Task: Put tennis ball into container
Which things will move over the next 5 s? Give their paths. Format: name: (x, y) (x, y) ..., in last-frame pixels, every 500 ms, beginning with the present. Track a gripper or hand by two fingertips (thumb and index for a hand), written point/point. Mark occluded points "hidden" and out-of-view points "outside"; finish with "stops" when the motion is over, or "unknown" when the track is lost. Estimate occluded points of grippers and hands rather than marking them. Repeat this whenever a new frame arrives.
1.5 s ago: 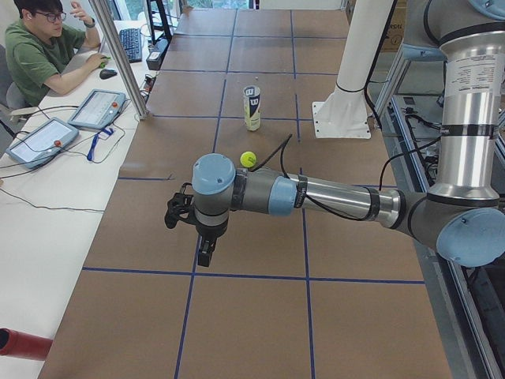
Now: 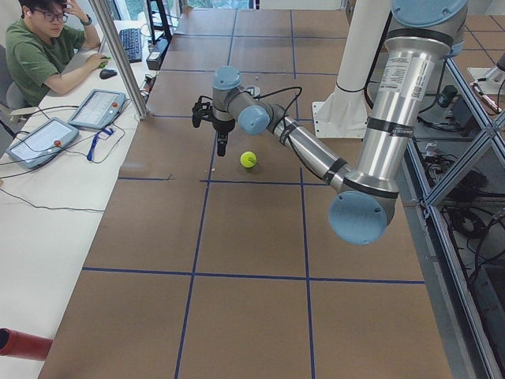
yellow tennis ball: (249, 159) (249, 159) (249, 159) (249, 159) (249, 159) (249, 159) (249, 159) (249, 159) (249, 155) (249, 140) (251, 118)
human hand on the left: (64, 10)/(65, 2) (67, 11)/(67, 3) (74, 15)/(72, 7) (84, 21)/(81, 11) (80, 22)/(76, 13) (71, 22)/(67, 16) (67, 23)/(62, 17) stops
robot's left gripper: (221, 157)/(223, 138) (238, 149)/(239, 133) (242, 155)/(243, 139) (244, 163)/(244, 148) (244, 169)/(245, 154) (244, 170)/(245, 155) (245, 170)/(246, 155) (248, 169)/(249, 155) (248, 167)/(249, 156) (250, 148)/(250, 137) (251, 123)/(250, 112)

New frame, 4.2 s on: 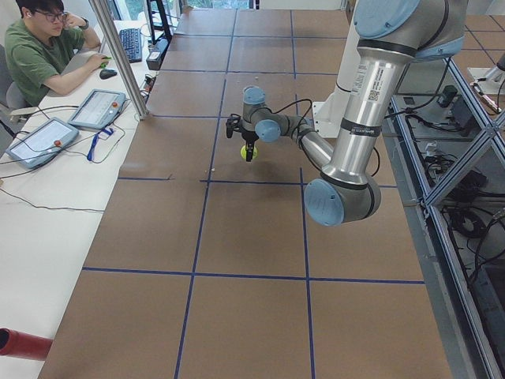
yellow tennis ball: (249, 152) (250, 130) (251, 107) (250, 90) (249, 83) (249, 80) (250, 82) (251, 87) (252, 92) stops
robot's left gripper: (249, 161)/(249, 151) (248, 135)/(248, 125) (252, 115)/(251, 104) (251, 101)/(249, 91) (252, 89)/(249, 80) (252, 87)/(248, 79) (251, 91)/(248, 83) (252, 92)/(249, 84) (254, 92)/(249, 80) (255, 98)/(252, 85) (230, 125)/(234, 110)

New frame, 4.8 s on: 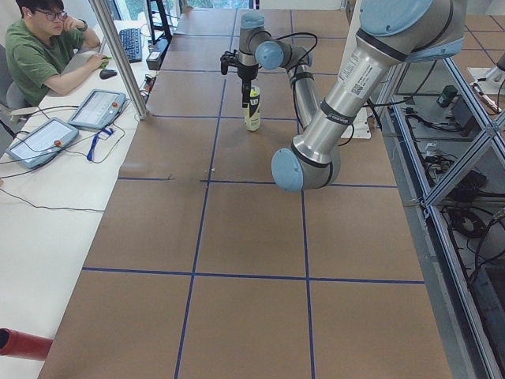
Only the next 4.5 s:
robot's left gripper: (246, 108)/(246, 94) (211, 154)/(219, 138) (201, 221)/(211, 199) (219, 277)/(225, 249) (222, 277)/(227, 248) (223, 271)/(228, 242) stops

